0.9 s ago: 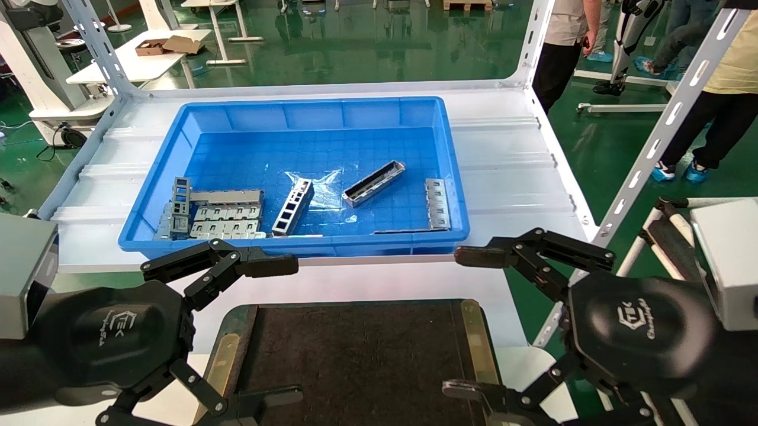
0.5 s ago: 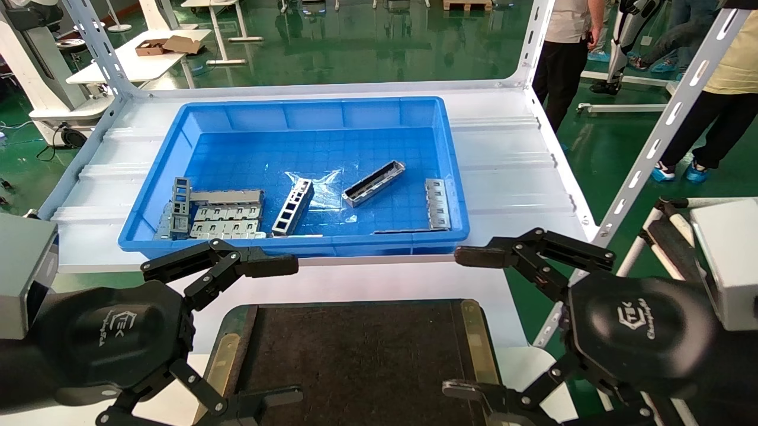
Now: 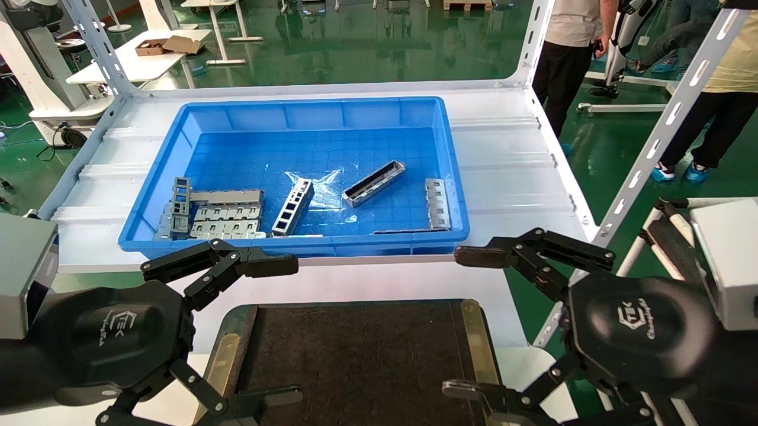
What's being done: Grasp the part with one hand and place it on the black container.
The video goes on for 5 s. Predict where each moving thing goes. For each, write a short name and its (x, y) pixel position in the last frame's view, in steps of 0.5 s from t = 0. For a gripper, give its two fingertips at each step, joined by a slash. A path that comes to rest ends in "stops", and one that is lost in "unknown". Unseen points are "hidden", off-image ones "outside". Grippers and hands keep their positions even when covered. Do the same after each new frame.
long metal bracket: (374, 183) (374, 183) (374, 183) (374, 183) (374, 183) (374, 183) (374, 183) (374, 183) (375, 175) (399, 148) (407, 176)
robot's left gripper: (294, 365)/(291, 269) (314, 338)/(304, 254) (348, 272)/(329, 212) (374, 211)/(350, 169) (386, 193)/(360, 159) (382, 191)/(353, 161) (375, 194)/(347, 167) (371, 196)/(347, 175) (367, 187)/(356, 177) (386, 161)/(378, 154) (391, 189)/(385, 179)
robot's right gripper: (488, 372)/(490, 273) (488, 372)/(490, 273) (488, 372)/(490, 273) (488, 372)/(490, 273) (488, 372)/(490, 273) (488, 372)/(490, 273) (487, 371)/(489, 274) (479, 357)/(481, 282) (470, 334)/(472, 299) (469, 320)/(469, 311) (469, 318)/(469, 313)

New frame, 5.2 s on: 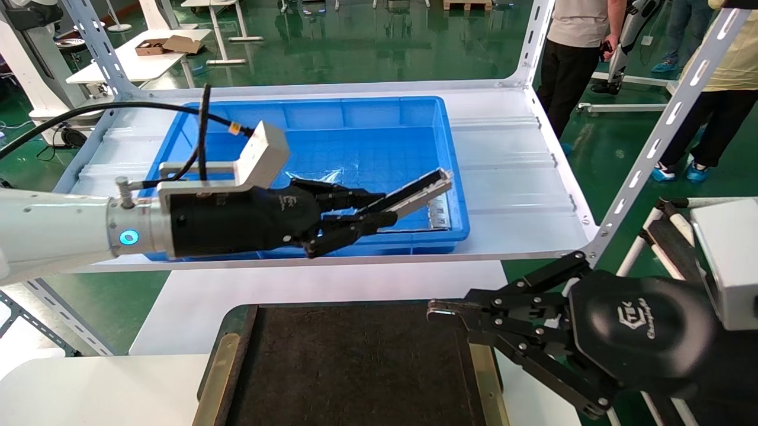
long metal bracket: (405, 199) (405, 334) (391, 370) (385, 354) (375, 345) (371, 346) (370, 350) (372, 354) stops
robot's left gripper: (384, 215)/(379, 205) (377, 335)/(373, 321) (374, 389)/(367, 380) (378, 372)/(369, 369) (373, 358)/(364, 358) (370, 356)/(361, 357) (368, 359)/(359, 361) (372, 358)/(358, 360) (378, 357)/(351, 355) (355, 373)/(323, 355) (339, 384)/(311, 352)
robot's right gripper: (469, 318)/(469, 313) (469, 318)/(469, 313) (469, 318)/(469, 313) (469, 318)/(469, 313) (469, 318)/(469, 313) (469, 318)/(469, 313) (469, 318)/(469, 313) (469, 326)/(470, 305) (474, 347)/(477, 289) (485, 367)/(487, 276) (488, 372)/(490, 273)

